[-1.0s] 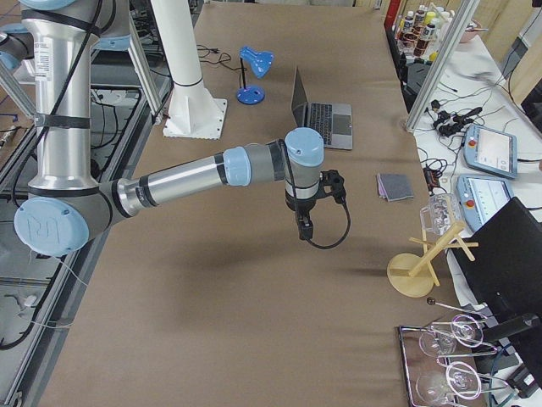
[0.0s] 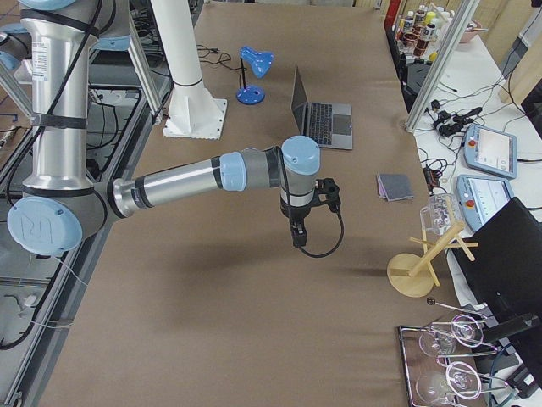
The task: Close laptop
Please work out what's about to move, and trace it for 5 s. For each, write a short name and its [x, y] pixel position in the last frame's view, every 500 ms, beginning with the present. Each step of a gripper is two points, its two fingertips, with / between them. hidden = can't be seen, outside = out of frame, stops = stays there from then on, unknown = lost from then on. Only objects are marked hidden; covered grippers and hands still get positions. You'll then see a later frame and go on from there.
left gripper: [296, 247]/[303, 245] [290, 255]/[296, 254] [283, 232]/[288, 231] [276, 190]/[281, 191] [269, 149]/[273, 150] [269, 127]/[272, 129] [272, 118]/[276, 120] [275, 110]/[279, 111] [281, 108]/[286, 109] [291, 107]/[296, 108] [313, 108]/[317, 110]
right gripper: outside outside outside outside [290, 38]/[292, 37] [289, 45]/[291, 45] [287, 57]/[290, 57] [285, 69]/[288, 69] [290, 73]/[294, 72] [298, 74]/[302, 74] [311, 78]/[315, 77]

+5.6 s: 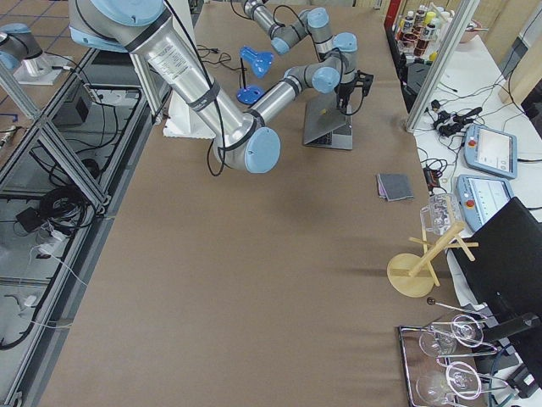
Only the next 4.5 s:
left gripper: [340, 110]/[344, 112] [343, 121]/[346, 123] [345, 132]/[348, 134] [338, 151]/[343, 152] [330, 173]/[336, 173] [309, 213]/[318, 212] [292, 245]/[303, 244] [293, 249]/[304, 249] [295, 244]/[306, 243] [297, 240]/[307, 238]
right gripper: [328, 82]/[331, 81] [334, 93]/[337, 92] [339, 99]/[342, 98] [331, 55]/[334, 54] [324, 17]/[327, 16] outside outside outside outside outside

